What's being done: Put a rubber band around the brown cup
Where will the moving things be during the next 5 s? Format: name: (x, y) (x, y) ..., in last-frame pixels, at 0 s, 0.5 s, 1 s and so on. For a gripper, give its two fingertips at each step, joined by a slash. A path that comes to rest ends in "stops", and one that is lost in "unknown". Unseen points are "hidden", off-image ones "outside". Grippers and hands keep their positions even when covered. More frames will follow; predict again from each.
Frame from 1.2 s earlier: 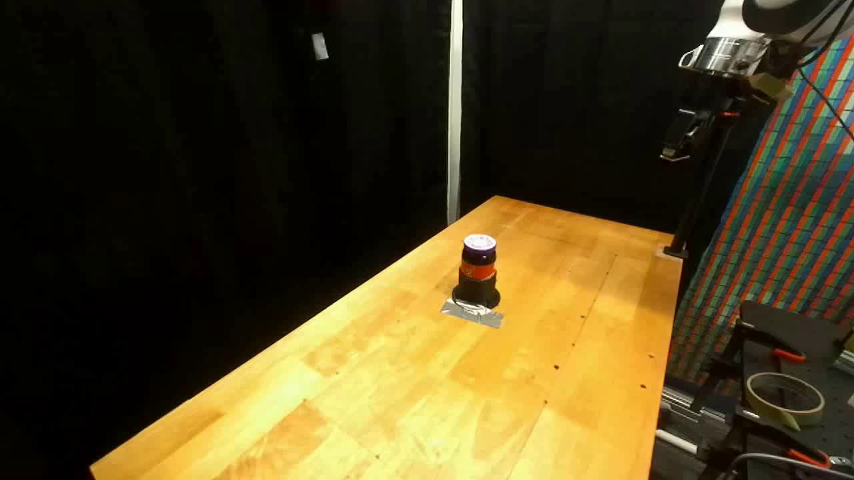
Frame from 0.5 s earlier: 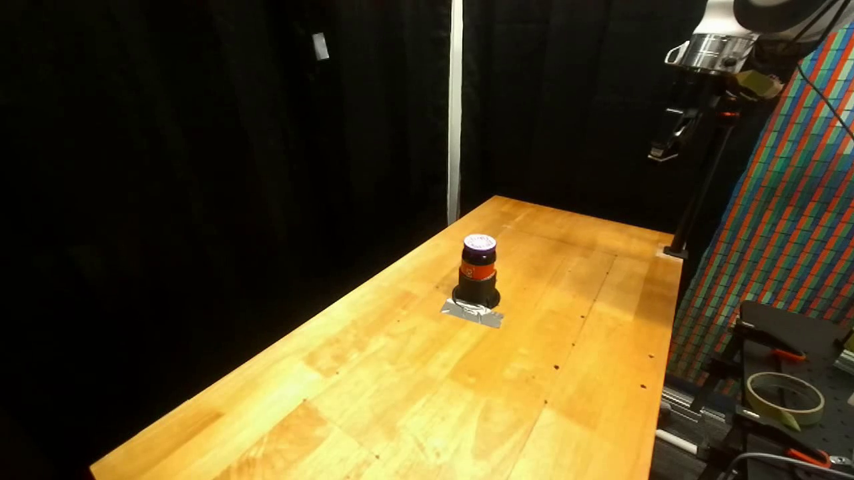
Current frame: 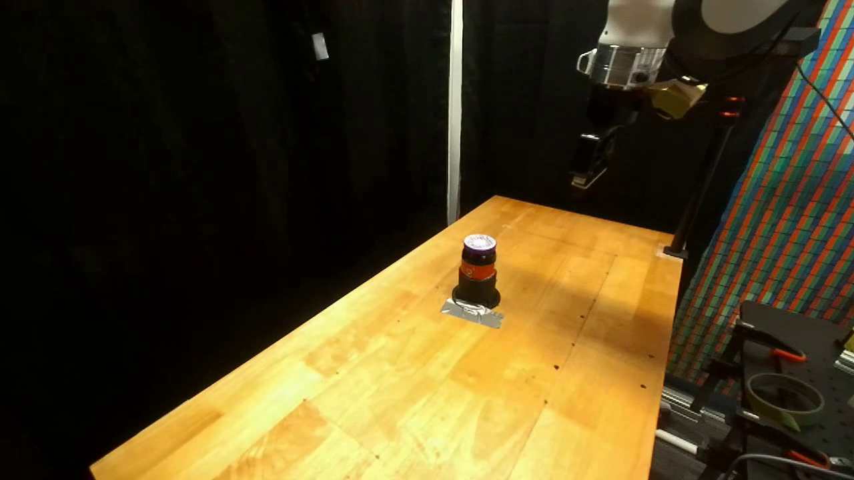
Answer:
thin rubber band: (590, 179) (520, 209) (480, 230) (470, 241) (474, 244) (478, 247) (486, 249) stops
gripper: (594, 178)/(576, 194) (523, 205)/(500, 222) (489, 223)/(467, 241) (477, 236)/(455, 253) (486, 245)/(465, 262) (490, 242)/(468, 259) (502, 242)/(481, 259) (519, 251)/(499, 268) (517, 262)/(502, 274) (515, 263)/(511, 265) (504, 251)/(502, 252)

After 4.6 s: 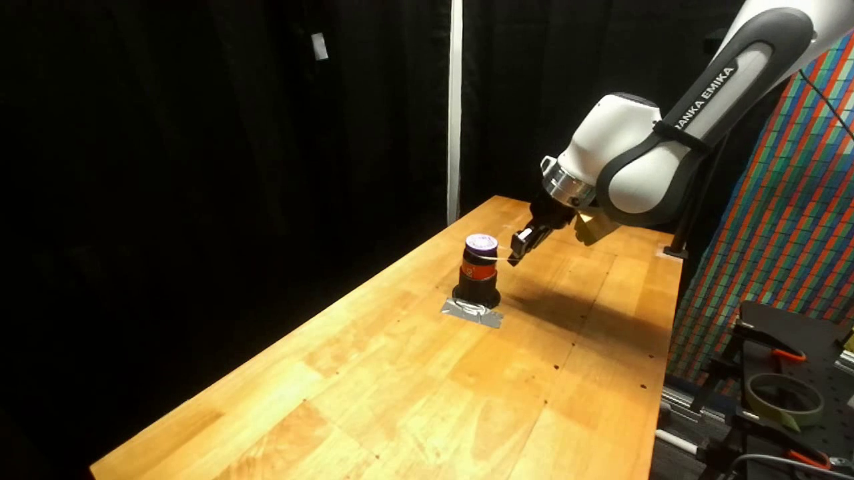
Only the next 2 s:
gripper: (512, 263)/(511, 264) (505, 250)/(504, 250) (510, 250)/(509, 251) (507, 249)/(506, 249) (501, 234)/(499, 234)

